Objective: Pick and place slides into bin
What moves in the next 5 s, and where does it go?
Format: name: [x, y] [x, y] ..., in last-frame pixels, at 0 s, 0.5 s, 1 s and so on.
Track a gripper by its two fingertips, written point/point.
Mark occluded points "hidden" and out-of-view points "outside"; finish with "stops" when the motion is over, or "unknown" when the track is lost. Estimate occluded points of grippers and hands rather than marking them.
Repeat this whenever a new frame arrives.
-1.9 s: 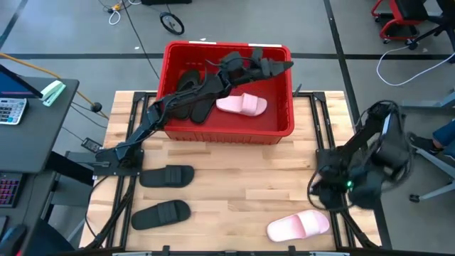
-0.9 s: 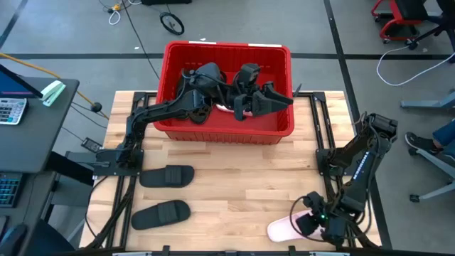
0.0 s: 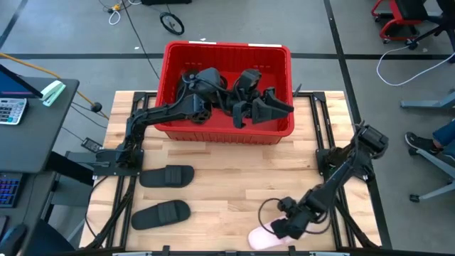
pink slide sandal: [277, 232] [269, 225] [269, 225] [269, 224] [270, 222] [268, 223] [265, 225] [265, 225] [264, 225] stops
robot's left gripper: [292, 110]/[287, 114] [292, 110]/[287, 114] [293, 116]/[287, 120] [293, 114]/[288, 118] [294, 115]/[289, 119] [295, 119]/[289, 123] [296, 125]/[290, 129] [296, 133]/[290, 138] stops
robot's right gripper: [283, 229]/[288, 227] [281, 210]/[285, 207] [280, 217]/[284, 214] [283, 217]/[286, 215] [285, 216]/[289, 213] [287, 217]/[290, 213] [281, 222]/[284, 218] [282, 225]/[285, 222] [280, 224]/[283, 221] [280, 224]/[283, 221] [276, 225]/[278, 223]

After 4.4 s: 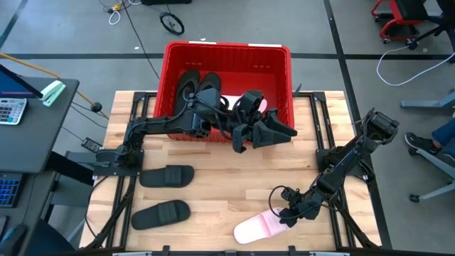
pink slide sandal: [264, 225] [262, 226] [257, 228] [257, 225] [256, 226] [255, 227] [254, 227] [254, 227] [253, 216] [249, 160] [244, 104]
robot's left gripper: [296, 134]/[290, 138] [296, 134]/[290, 138] [296, 134]/[290, 138] [296, 133]/[290, 138] [296, 133]/[290, 138] [296, 133]/[290, 138] [296, 133]/[290, 138] [295, 129]/[289, 134] [293, 116]/[287, 119] [273, 82]/[263, 87] [261, 40]/[255, 44]
robot's right gripper: [280, 224]/[283, 221] [276, 225]/[279, 223] [274, 220]/[274, 220] [276, 214]/[276, 214] [278, 218]/[280, 213] [272, 222]/[275, 216] [268, 223]/[271, 217] [267, 218]/[268, 217] [267, 218]/[267, 218] [266, 154]/[266, 154] [255, 85]/[255, 85]

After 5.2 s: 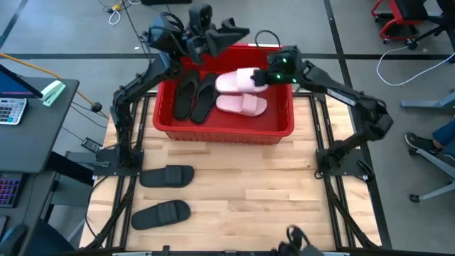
robot's left gripper: [248, 32]/[241, 36] [226, 19]/[218, 24] [223, 17]/[215, 22] [223, 17]/[215, 22] [238, 80]/[229, 82] [244, 134]/[250, 139] [199, 170]/[207, 171] [178, 177]/[186, 177] [166, 177]/[173, 175] [164, 179]/[172, 178] [180, 179]/[186, 177]
robot's right gripper: [251, 77]/[251, 77] [252, 77]/[252, 77] [250, 80]/[253, 80] [253, 66]/[258, 65] [262, 87]/[262, 84] [296, 130]/[295, 125] [279, 159]/[279, 155] [260, 172]/[260, 168] [259, 173]/[259, 169] [259, 172]/[259, 169] [257, 164]/[257, 161]

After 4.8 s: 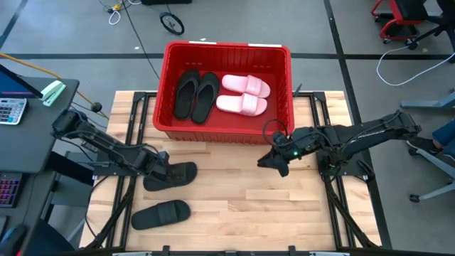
black slide sandal: [171, 176] [180, 166] [204, 120] [215, 101] [236, 114] [245, 121] [245, 118] [248, 113] [240, 121] [248, 125] [248, 125]
robot's left gripper: [172, 180]/[179, 178] [196, 175]/[196, 175] [209, 118]/[210, 118] [231, 108]/[232, 108] [249, 125]/[249, 125] [254, 125]/[257, 125] [250, 126]/[255, 124] [256, 108]/[259, 105] [248, 116]/[254, 114] [254, 116]/[259, 114] [258, 106]/[260, 104]
robot's right gripper: [257, 166]/[257, 163] [255, 163]/[256, 161] [256, 132]/[253, 129] [252, 120]/[251, 119] [253, 111]/[252, 109] [253, 110]/[252, 109] [252, 118]/[251, 117] [256, 131]/[254, 129] [258, 122]/[256, 120] [258, 112]/[256, 111] [263, 140]/[259, 139]

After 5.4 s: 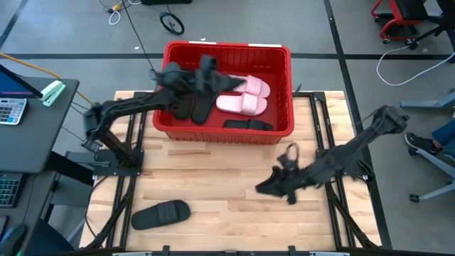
black slide sandal: [161, 215] [161, 215] [161, 215] [161, 215] [161, 215] [160, 215] [159, 216] [152, 215] [156, 190] [199, 100] [203, 111]
robot's left gripper: [247, 83]/[242, 81] [226, 49]/[216, 48] [217, 46]/[209, 45] [218, 62]/[209, 61] [218, 67]/[210, 66] [218, 66]/[209, 65] [218, 67]/[210, 66] [218, 67]/[209, 66] [194, 57]/[180, 55] [163, 55]/[142, 55] [176, 43]/[159, 44]
robot's right gripper: [256, 189]/[255, 187] [214, 208]/[215, 207] [180, 215]/[185, 210] [182, 213]/[189, 209] [184, 211]/[192, 207] [182, 211]/[190, 208] [182, 213]/[187, 211] [184, 216]/[185, 215] [192, 177]/[193, 176] [236, 96]/[236, 96] [225, 106]/[226, 106]

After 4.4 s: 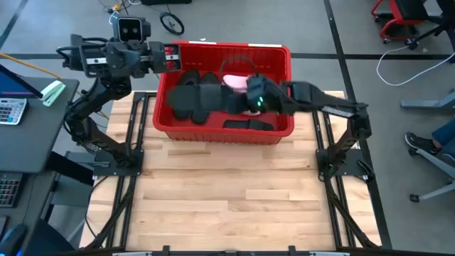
black slide sandal: [198, 97] [202, 109] [204, 117] stops
robot's left gripper: [159, 56]/[137, 55] [176, 46]/[159, 47] [180, 36]/[163, 39] [193, 42]/[178, 44] [158, 79]/[141, 84] [130, 76]/[129, 83] [111, 76]/[114, 83] [110, 87]/[116, 91] [131, 103]/[135, 107] [161, 112]/[163, 116] [172, 127]/[171, 132]
robot's right gripper: [235, 101]/[235, 101] [226, 103]/[226, 103] [223, 112]/[226, 112] [227, 96]/[231, 94] [282, 92]/[284, 87] [331, 96]/[333, 93] [299, 114]/[302, 110] [279, 135]/[279, 130] [279, 140]/[279, 135] [280, 144]/[279, 139] [280, 144]/[279, 139]

